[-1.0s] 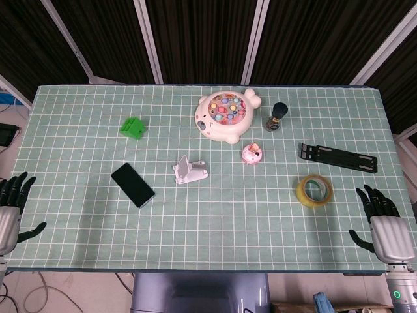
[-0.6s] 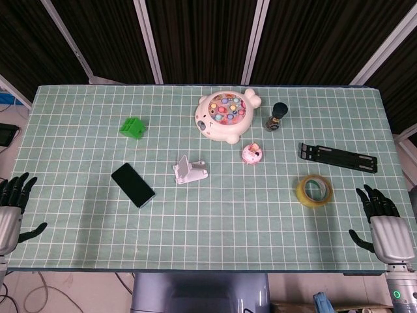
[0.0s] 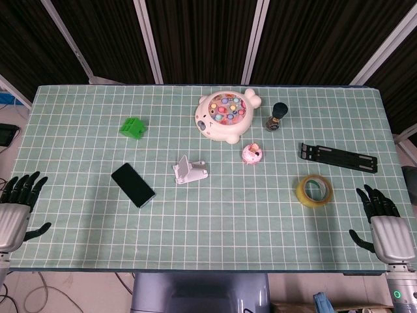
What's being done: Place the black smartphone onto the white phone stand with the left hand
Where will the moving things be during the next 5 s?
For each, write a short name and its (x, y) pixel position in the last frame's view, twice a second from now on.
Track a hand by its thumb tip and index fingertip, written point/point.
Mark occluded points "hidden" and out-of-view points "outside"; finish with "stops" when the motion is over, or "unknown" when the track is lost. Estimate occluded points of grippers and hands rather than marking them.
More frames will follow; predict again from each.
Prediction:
black smartphone: (133, 185) (133, 185) (133, 185) (133, 185) (133, 185) (133, 185) (133, 186) (134, 183) (146, 175) (167, 166) (180, 166)
left hand: (50, 224)/(47, 177) (70, 208)/(85, 167) (94, 190)/(114, 162) (113, 187)/(131, 164) (122, 189)/(142, 168) (126, 192)/(145, 173) (127, 193)/(145, 174) (128, 192)/(145, 170) (144, 186)/(154, 160) (172, 179)/(170, 152) (184, 179)/(179, 153)

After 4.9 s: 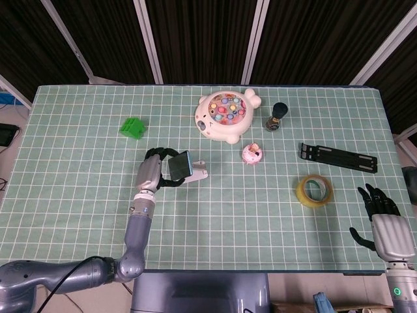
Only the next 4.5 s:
left hand: (184, 179)/(179, 153) (187, 179)/(182, 154) (187, 177)/(181, 155) (186, 177)/(180, 155) (186, 178)/(181, 156) (182, 176)/(178, 154) (181, 175)/(176, 151) (180, 179)/(169, 145) (155, 186)/(148, 146) (89, 210)/(83, 166)

